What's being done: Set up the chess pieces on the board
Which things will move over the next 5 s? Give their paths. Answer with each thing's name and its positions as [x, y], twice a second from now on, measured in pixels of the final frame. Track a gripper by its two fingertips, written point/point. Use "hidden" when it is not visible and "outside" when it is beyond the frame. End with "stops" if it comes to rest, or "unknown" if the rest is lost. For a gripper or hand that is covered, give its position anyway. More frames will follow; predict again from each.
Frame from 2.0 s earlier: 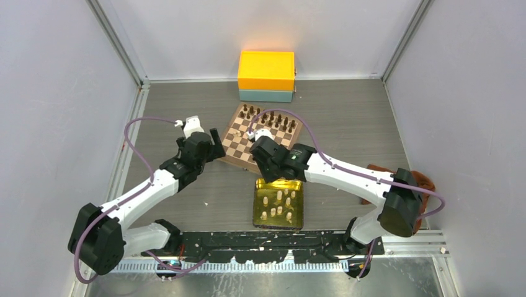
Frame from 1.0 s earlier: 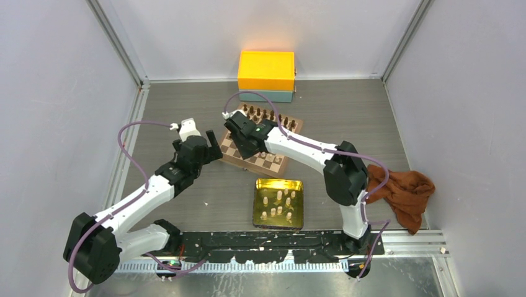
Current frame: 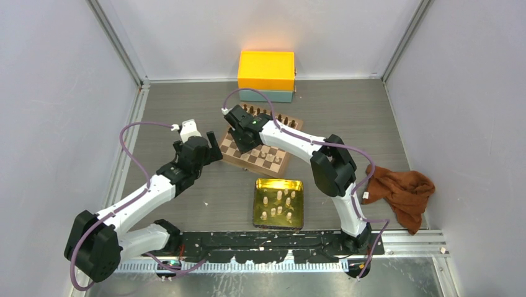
robot's right gripper: [243, 151]/[246, 149] [243, 153]/[246, 151] [242, 153]/[246, 151] [242, 153]/[246, 151] [242, 154]/[246, 151] [242, 154]/[247, 151] [241, 152]/[246, 150] [249, 147]/[254, 144] [267, 166]/[272, 164] [274, 183]/[282, 180] [274, 186]/[283, 183]

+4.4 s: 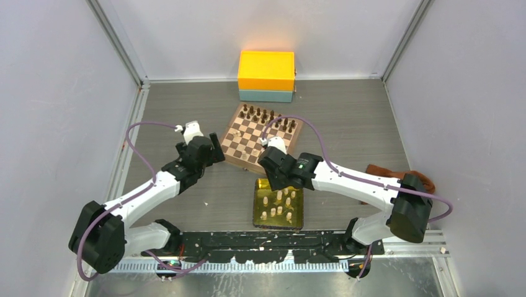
robot's right gripper: [273, 183]/[281, 180] [273, 185]/[283, 182] [275, 189]/[284, 186] [274, 191]/[284, 188] [275, 193]/[284, 190] [277, 192]/[281, 191] [280, 191]/[283, 190] [273, 178]/[276, 177] [262, 162]/[266, 161] [253, 157]/[257, 156] [252, 155]/[256, 154]

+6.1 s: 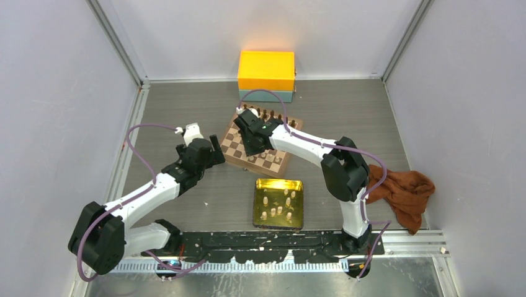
robot's right gripper: [249, 153]/[252, 153] [249, 153]/[252, 153] [249, 154]/[253, 153] [250, 154]/[253, 153] [250, 154]/[253, 153] [249, 155]/[255, 153] [248, 155]/[254, 153] [246, 155]/[253, 152] [266, 178]/[273, 175] [269, 190]/[277, 187] [277, 191]/[285, 189]

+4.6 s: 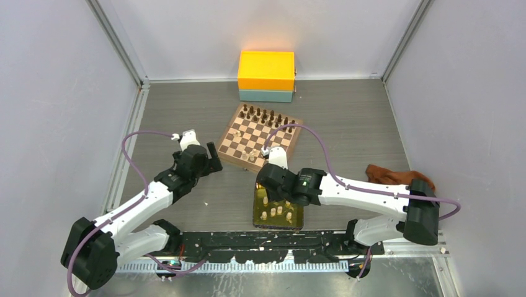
robot's right gripper: [269, 191]/[277, 188] [280, 190]/[288, 188] [286, 197]/[295, 196] [285, 200]/[294, 198] [284, 201]/[293, 200] [285, 200]/[294, 199] [285, 199]/[293, 198] [288, 199]/[290, 198] [288, 194]/[291, 194] [283, 184]/[286, 183] [277, 170]/[281, 170]

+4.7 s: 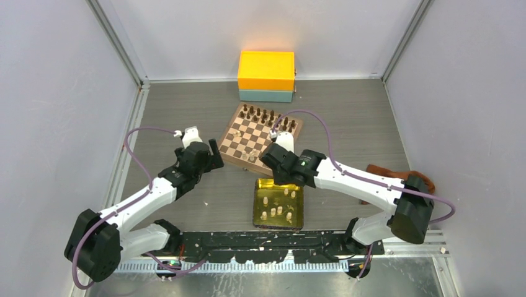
robot's right gripper: [279, 177]/[282, 176] [273, 167]/[276, 166] [263, 163]/[266, 163] [260, 160]/[263, 159] [259, 159]/[262, 158] [258, 159]/[260, 158] [257, 159]/[261, 158] [257, 160]/[261, 159] [257, 161]/[263, 159] [257, 157]/[263, 155] [263, 166]/[269, 163]

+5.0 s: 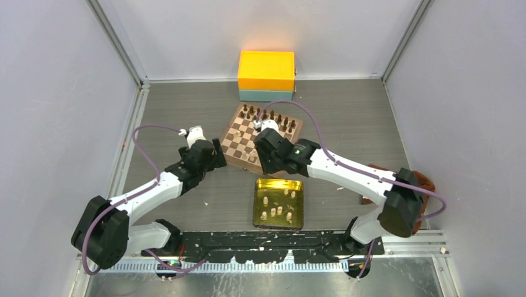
robot's left gripper: [199, 161]/[222, 156] [200, 164]/[222, 159] [199, 164]/[222, 158] [199, 162]/[221, 156] [198, 162]/[221, 155] [198, 162]/[221, 155] [198, 162]/[221, 155] [198, 160]/[220, 153] [194, 158]/[216, 150] [190, 161]/[211, 152] [188, 162]/[210, 153]
robot's right gripper: [264, 167]/[270, 164] [269, 189]/[276, 185] [264, 195]/[271, 191] [261, 197]/[268, 193] [262, 199]/[268, 196] [262, 199]/[267, 197] [264, 199]/[266, 197] [266, 192]/[269, 191] [251, 172]/[254, 171] [235, 161]/[237, 160] [231, 157]/[233, 155]

